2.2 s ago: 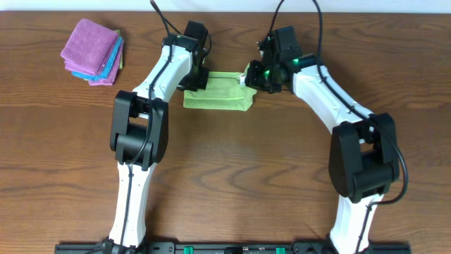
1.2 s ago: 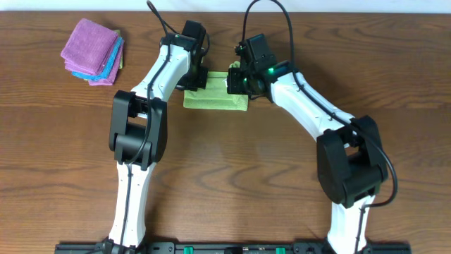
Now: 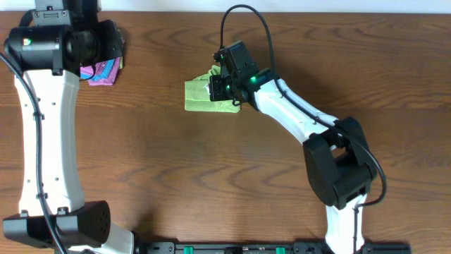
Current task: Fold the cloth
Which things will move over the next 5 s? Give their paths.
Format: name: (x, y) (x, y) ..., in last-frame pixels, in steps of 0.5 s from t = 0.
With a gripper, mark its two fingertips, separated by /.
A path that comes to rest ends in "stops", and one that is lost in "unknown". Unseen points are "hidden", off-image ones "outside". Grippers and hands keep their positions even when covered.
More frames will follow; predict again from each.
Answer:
robot's left gripper: (111, 43)/(112, 43) (112, 43)/(113, 43) (114, 43)/(115, 43) (114, 55)/(127, 53) (129, 64)/(144, 63) (157, 62)/(171, 63) (168, 64)/(185, 67) (171, 88)/(198, 86) (176, 82)/(201, 76) (180, 94)/(198, 81) (184, 98)/(201, 84)
robot's right gripper: (212, 89)/(212, 89) (202, 90)/(202, 90) (182, 83)/(197, 82) (210, 78)/(227, 79) (279, 55)/(313, 46) (374, 183)/(427, 176) (328, 150)/(374, 140) (326, 155)/(372, 144) (327, 162)/(372, 150) stops

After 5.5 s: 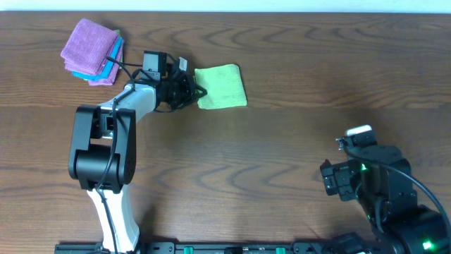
green cloth: (221, 87) (199, 12) (80, 15) (88, 13) (89, 20) (90, 25) (91, 38) (89, 42) stops
robot's left gripper: (205, 92)/(206, 92) (174, 3)/(175, 3) (62, 10)/(62, 10) (72, 9)/(73, 9) (75, 14)/(75, 14) (79, 29)/(80, 29) (73, 59)/(80, 48) (59, 69)/(70, 43) (44, 44)/(63, 21) (89, 19)/(125, 17) (77, 39)/(121, 43)

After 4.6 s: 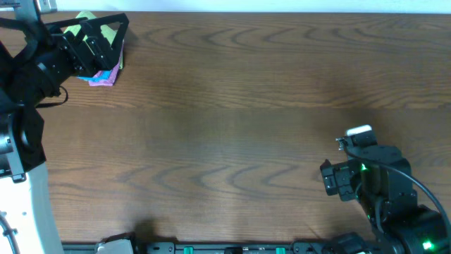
robot's left gripper: (89, 19)/(125, 18) (66, 59)/(118, 67) (76, 115)/(132, 130) (98, 130)/(140, 132) (90, 147)/(127, 139) (102, 151)/(137, 144) stops
robot's right gripper: (327, 162)/(372, 150) (327, 162)/(372, 150) (327, 162)/(372, 150) (327, 162)/(372, 150) (327, 162)/(372, 150) (327, 162)/(372, 150) (327, 162)/(372, 150) (327, 162)/(372, 150) (327, 162)/(372, 150) (327, 162)/(372, 150) (331, 137)/(378, 129)

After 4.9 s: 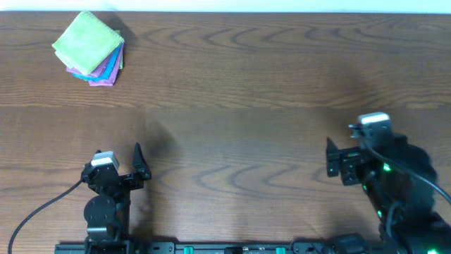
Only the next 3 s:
robot's right gripper: (329, 138)/(376, 130) (315, 151)/(356, 142) (307, 156)/(346, 148) (309, 157)/(347, 150) (315, 155)/(354, 151) stops

